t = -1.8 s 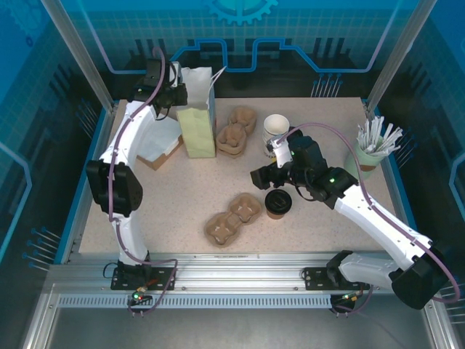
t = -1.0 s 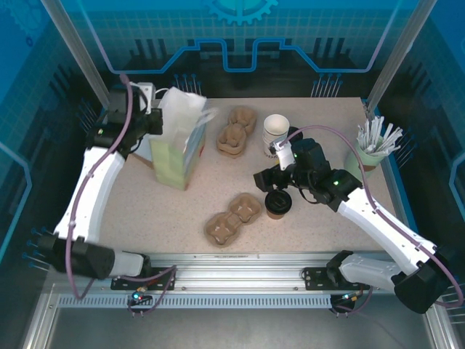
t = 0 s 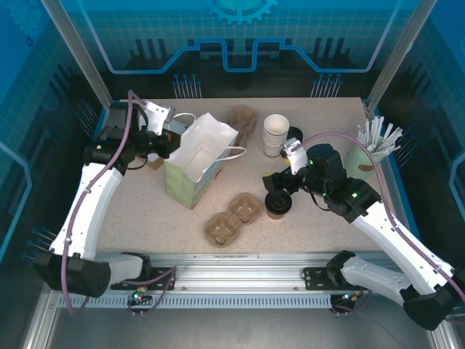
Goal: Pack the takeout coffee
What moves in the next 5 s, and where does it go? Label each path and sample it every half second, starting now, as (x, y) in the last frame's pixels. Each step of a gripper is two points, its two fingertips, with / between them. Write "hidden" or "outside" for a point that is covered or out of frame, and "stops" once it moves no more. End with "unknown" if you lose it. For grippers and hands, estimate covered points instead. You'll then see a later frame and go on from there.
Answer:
landscape-print paper bag: (198, 161) (209, 162) (216, 159) stops
robot's left gripper: (180, 138)/(181, 138) (192, 137)/(192, 137) (199, 127)/(199, 127) (198, 122)/(198, 122) (194, 121)/(202, 124) (177, 130)/(192, 134) (222, 208)/(232, 220) (228, 214)/(238, 224) stops
robot's right gripper: (265, 175)/(285, 161) (268, 176)/(289, 162) (269, 176)/(289, 163) (268, 177)/(289, 164) (267, 177)/(288, 164) (266, 178)/(286, 165) (263, 177)/(283, 166) (265, 186)/(284, 175) (268, 201)/(286, 191) stops

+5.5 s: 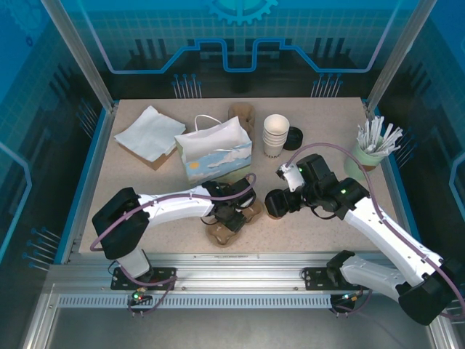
brown pulp cup carrier: (234, 220) (234, 220) (235, 220) (235, 220) (234, 219) (237, 208) (249, 155) (218, 111) (208, 112) (212, 119) (215, 123)
robot's left gripper: (229, 218)/(237, 224) (229, 217)/(238, 225) (230, 217)/(240, 224) (231, 217)/(240, 224) (230, 217)/(237, 223) (231, 205)/(237, 211) (248, 152)/(254, 160) (204, 104)/(211, 112) (197, 111)/(202, 118) (204, 118)/(208, 126) (209, 122)/(213, 129)
robot's right gripper: (268, 204)/(286, 194) (268, 205)/(286, 195) (268, 205)/(286, 195) (268, 205)/(286, 195) (268, 205)/(287, 195) (279, 175)/(299, 167) (294, 150)/(317, 147) (275, 144)/(294, 140) (240, 130)/(253, 127) (239, 134)/(244, 133) (241, 133)/(244, 132)

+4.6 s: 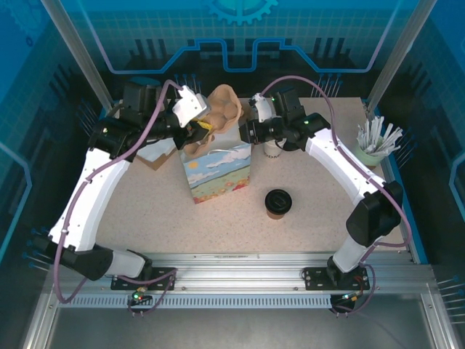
brown pulp cup carrier: (213, 120) (215, 124) (216, 126) (215, 127) (214, 129) (213, 135) (212, 136) (210, 135) stops
robot's left gripper: (206, 119)/(210, 126) (210, 122)/(213, 129) (210, 125)/(212, 132) (211, 124)/(213, 130) (209, 127)/(211, 133) (208, 133)/(210, 139) (207, 134)/(209, 140) (205, 133)/(207, 139) stops

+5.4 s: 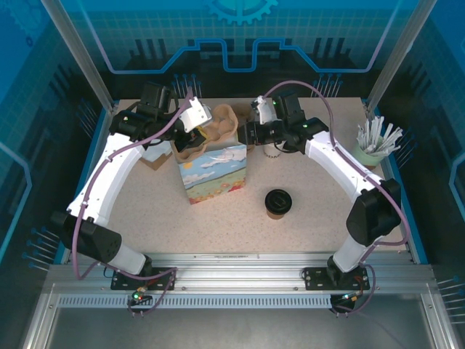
robot's left gripper: (203, 131)/(205, 137) (203, 132)/(205, 137) (203, 131)/(205, 136) (201, 129)/(204, 134) (201, 127)/(203, 131) (200, 129)/(203, 134) (202, 135)/(205, 140) (204, 138)/(206, 143) (205, 139)/(207, 144) stops

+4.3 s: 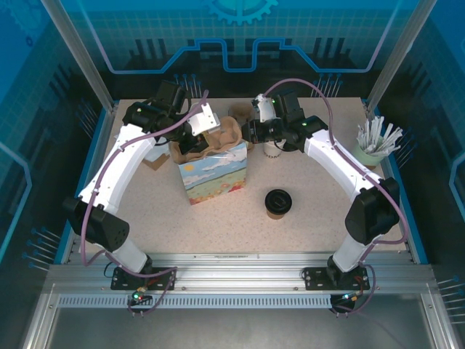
robot's left gripper: (205, 140)/(207, 145) (206, 140)/(208, 145) (206, 143)/(208, 147) (203, 139)/(206, 143) (202, 136)/(204, 141) (202, 139)/(205, 144) (204, 143)/(206, 147) (205, 146)/(207, 151) stops
robot's right gripper: (241, 133)/(244, 133) (242, 133)/(245, 133) (242, 132)/(244, 132) (242, 132)/(245, 131) (243, 131)/(246, 130) (243, 131)/(246, 130) (243, 130)/(246, 130) (243, 130)/(245, 130) (242, 129)/(245, 129) (232, 124)/(241, 121) (220, 121)/(225, 115)

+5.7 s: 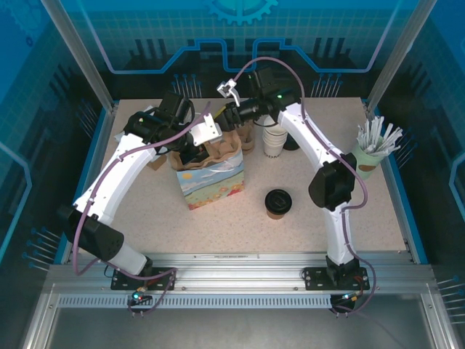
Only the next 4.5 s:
landscape-print paper bag: (210, 167) (209, 167) (209, 167) (208, 166) (207, 165) (204, 167) (203, 169) (202, 170) (201, 171) (199, 174)
brown pulp cup carrier: (205, 150) (204, 150) (204, 150) (203, 150) (203, 151) (202, 152) (200, 153) (199, 154) (197, 156) (195, 158)
robot's left gripper: (205, 149)/(207, 154) (205, 150)/(207, 155) (204, 149)/(206, 154) (202, 149)/(205, 154) (202, 151)/(204, 156) (201, 151)/(203, 155) (200, 151)/(202, 156) (197, 154)/(199, 159) (195, 156)/(198, 160) (193, 157)/(196, 162)
robot's right gripper: (209, 126)/(212, 122) (206, 123)/(207, 122) (205, 117)/(205, 117) (205, 111)/(205, 111) (208, 106)/(208, 106) (209, 109)/(209, 109) (210, 109)/(214, 107) (226, 114)/(234, 112) (235, 125)/(244, 122) (235, 130)/(245, 127)

